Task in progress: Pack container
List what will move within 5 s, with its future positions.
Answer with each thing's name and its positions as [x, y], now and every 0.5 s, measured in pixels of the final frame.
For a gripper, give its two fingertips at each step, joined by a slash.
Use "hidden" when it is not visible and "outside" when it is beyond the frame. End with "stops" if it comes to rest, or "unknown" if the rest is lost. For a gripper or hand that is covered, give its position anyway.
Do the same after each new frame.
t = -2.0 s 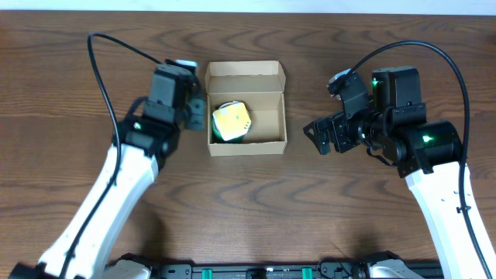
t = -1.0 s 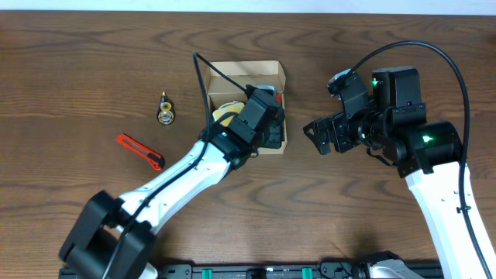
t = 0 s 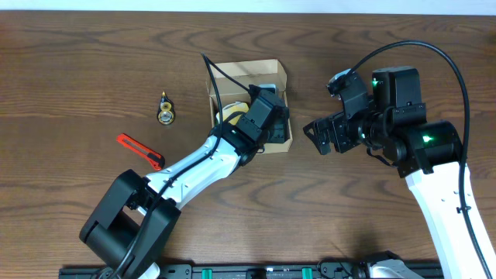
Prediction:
robot's left gripper: [268, 119]/[287, 120] [262, 101]/[283, 104] [152, 93]/[187, 89] [147, 108]/[183, 109] [149, 114]/[182, 113] [155, 118]/[183, 117] [161, 117]/[178, 117] [162, 118]/[176, 117] [173, 104]/[188, 105] [258, 117]/[273, 119] [266, 121]/[279, 122]

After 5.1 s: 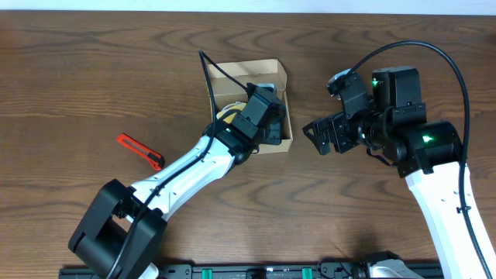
red utility knife: [141, 152] [141, 152] hidden hidden hidden [141, 152] [141, 152] [141, 152] [143, 147] [149, 135] [172, 117]
robot's left gripper: [265, 119]/[279, 121] [260, 115]/[281, 117] [195, 109]/[223, 107] [129, 145]/[163, 119] [135, 144]/[166, 119] [127, 148]/[155, 123] [133, 162]/[159, 141] [138, 159]/[157, 141] [145, 155]/[155, 145] [149, 151]/[153, 147] [175, 103]/[181, 102]

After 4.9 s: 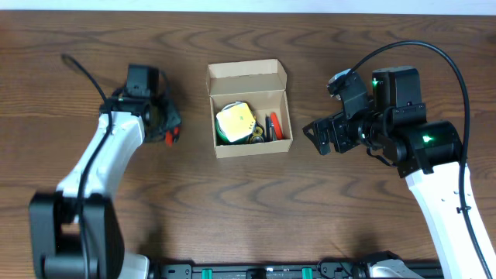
red utility knife: [153, 126] [235, 97] [262, 125] hidden [250, 143] [248, 144] [246, 145] [246, 145] [246, 145] [246, 144] hidden
robot's left gripper: [166, 121]/[171, 118] [242, 108]/[245, 114] [257, 129]/[257, 135] [252, 130]/[252, 136] [249, 117]/[251, 145] [244, 112]/[252, 137] [217, 69]/[218, 70] [178, 77]/[178, 77] [197, 84]/[197, 84] [209, 81]/[209, 81] [212, 66]/[212, 65]
robot's right gripper: [305, 129]/[340, 112] [305, 129]/[340, 112] [305, 129]/[340, 112] [305, 129]/[340, 112] [305, 129]/[340, 112] [305, 129]/[340, 112] [305, 128]/[340, 112] [320, 93]/[321, 92] [304, 87]/[304, 87] [282, 89]/[282, 89] [279, 76]/[279, 76]

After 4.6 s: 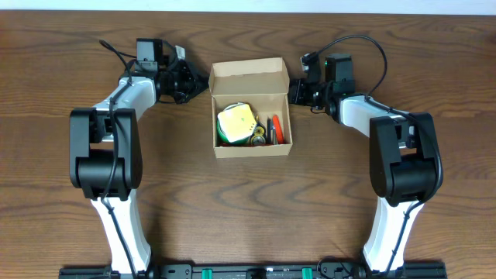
cardboard box with lid: [251, 108] [251, 105] [251, 102] [253, 115] [254, 119] [254, 120] [254, 120] [253, 120] [252, 120] [249, 120] [247, 120]
robot's left gripper: [211, 81]/[212, 81] [213, 59]/[213, 59] [222, 55]/[222, 55] [218, 74]/[218, 74] [226, 113]/[227, 113] [229, 125]/[230, 125] [217, 112]/[218, 112] [199, 95]/[200, 96] [198, 99]/[199, 99] [189, 115]/[190, 115] [184, 187]/[185, 187]
robot's right gripper: [278, 89]/[278, 89] [281, 72]/[281, 72] [278, 58]/[278, 58] [276, 71]/[276, 71] [277, 105]/[277, 105] [279, 118]/[279, 118] [307, 103]/[307, 103] [302, 126]/[302, 126] [290, 127]/[290, 127] [308, 104]/[308, 104] [313, 171]/[313, 171]

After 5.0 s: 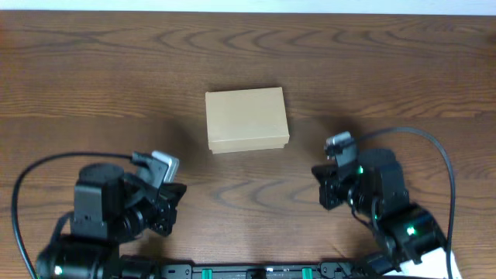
robot's left gripper: [184, 187]/[185, 187] [168, 179]/[203, 198] [162, 180]/[198, 196] [147, 140]/[189, 157] [130, 150]/[172, 155] [128, 158]/[168, 159] stops
robot's right gripper: [313, 171]/[313, 171] [295, 184]/[327, 170] [295, 186]/[327, 173] [295, 186]/[327, 173] [295, 186]/[327, 173] [295, 186]/[327, 173] [295, 186]/[327, 173] [295, 186]/[327, 173] [300, 185]/[334, 173] [305, 183]/[341, 163] [303, 182]/[339, 161]

